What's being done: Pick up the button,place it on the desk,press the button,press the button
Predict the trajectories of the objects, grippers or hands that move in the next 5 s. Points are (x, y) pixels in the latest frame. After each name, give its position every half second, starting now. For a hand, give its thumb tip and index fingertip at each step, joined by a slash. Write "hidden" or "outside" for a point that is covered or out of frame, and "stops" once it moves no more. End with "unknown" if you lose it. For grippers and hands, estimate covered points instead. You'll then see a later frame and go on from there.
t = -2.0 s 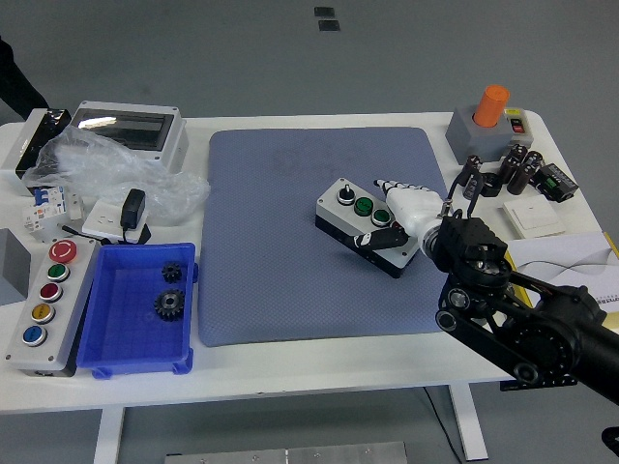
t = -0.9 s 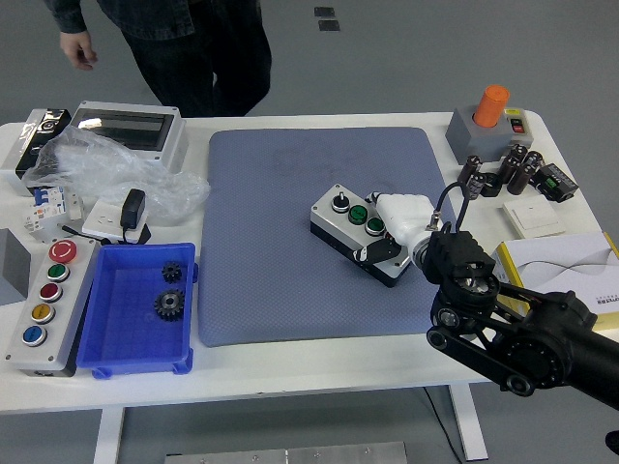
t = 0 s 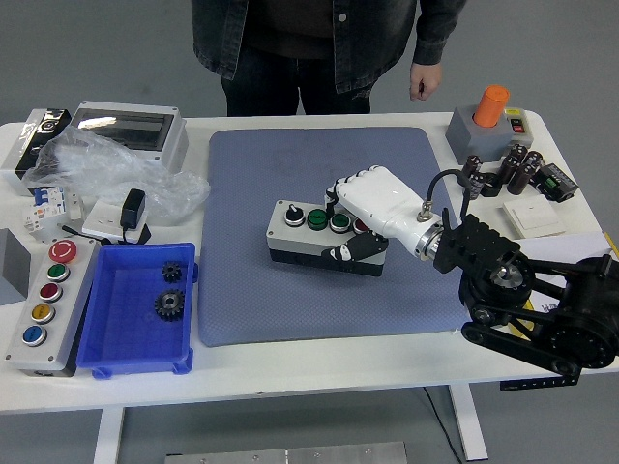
white five-fingered robot hand: (322, 254)/(329, 212) (322, 256)/(326, 216) (327, 268)/(327, 229) (333, 266)/(333, 227) (331, 263)/(331, 225) (330, 260)/(327, 221) (333, 255)/(313, 210) (336, 243)/(314, 197) (345, 229)/(340, 161) (379, 226)/(387, 158) (405, 242)/(399, 198)
human hand on the left: outside (169, 37)/(162, 38) (186, 88)/(181, 93) (186, 85)/(182, 89) (189, 84)/(184, 89) (195, 66)/(190, 73) outside outside outside outside outside
human hand on the right: (413, 97)/(421, 99) (374, 79)/(381, 81) (363, 91)/(369, 93) (358, 101)/(365, 103) (359, 99)/(365, 99) (360, 102)/(366, 101) stops

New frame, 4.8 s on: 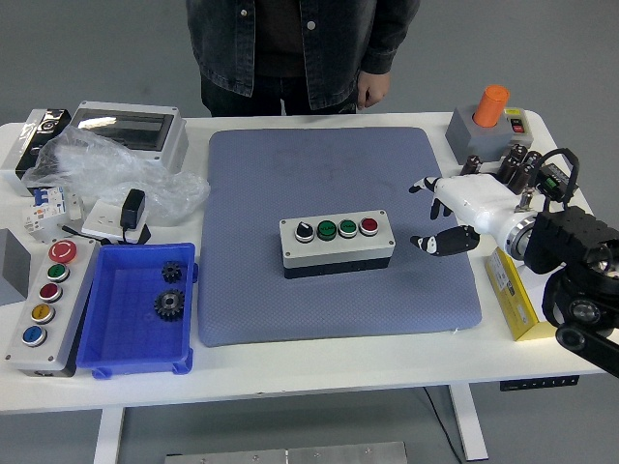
white five-fingered robot hand: (410, 240)/(409, 190) (396, 246)/(383, 210) (387, 248)/(366, 219) (388, 246)/(367, 217) (387, 253)/(367, 224) (385, 261)/(366, 230) (387, 233)/(367, 202) (385, 180)/(386, 137) (438, 115)/(451, 66) (534, 46)/(523, 14) (567, 26)/(559, 0)
human hand on the left: outside outside outside outside (175, 66)/(167, 61) (184, 67)/(179, 67) outside outside outside outside outside
human hand on the right: (361, 106)/(368, 105) (360, 105)/(367, 105) (360, 105)/(367, 104) (360, 105)/(367, 104) (360, 104)/(367, 103) (355, 102)/(362, 102) (311, 100)/(319, 104) outside outside outside outside

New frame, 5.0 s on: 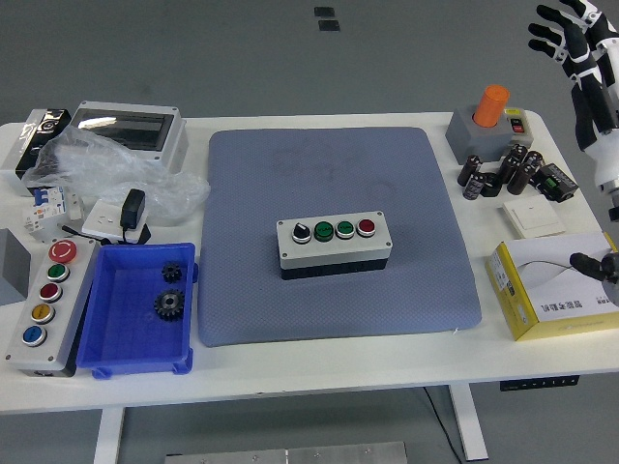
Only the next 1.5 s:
white five-fingered robot hand: (567, 26)/(559, 0) (602, 24)/(593, 0) (617, 23)/(609, 0) (616, 25)/(606, 1)

